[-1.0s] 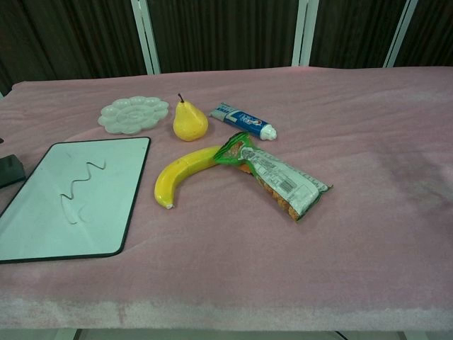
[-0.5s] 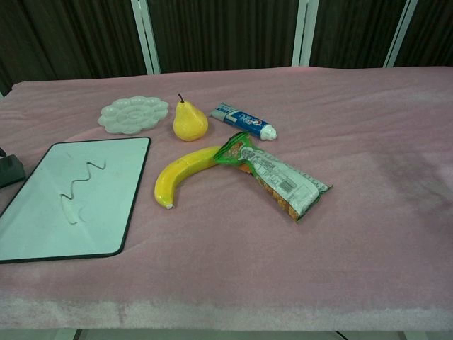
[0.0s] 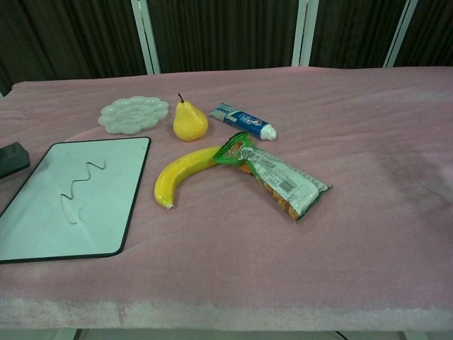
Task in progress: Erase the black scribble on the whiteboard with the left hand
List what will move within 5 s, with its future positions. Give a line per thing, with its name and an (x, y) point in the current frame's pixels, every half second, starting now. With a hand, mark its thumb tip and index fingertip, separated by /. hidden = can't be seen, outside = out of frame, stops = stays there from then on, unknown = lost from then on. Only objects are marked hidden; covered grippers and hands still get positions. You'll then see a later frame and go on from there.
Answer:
black whiteboard eraser: (6, 162) (40, 180) (51, 195) (46, 185) (54, 178) (81, 175) (89, 166) (74, 154) (61, 141) (26, 147) (7, 162)
five-fingered robot hand: outside (35, 194)/(48, 162) (45, 210)/(60, 179) (40, 201)/(53, 169) (50, 193)/(61, 162) (78, 191)/(89, 160) (87, 180)/(96, 151) (73, 166)/(79, 140) (59, 153)/(65, 126) outside outside

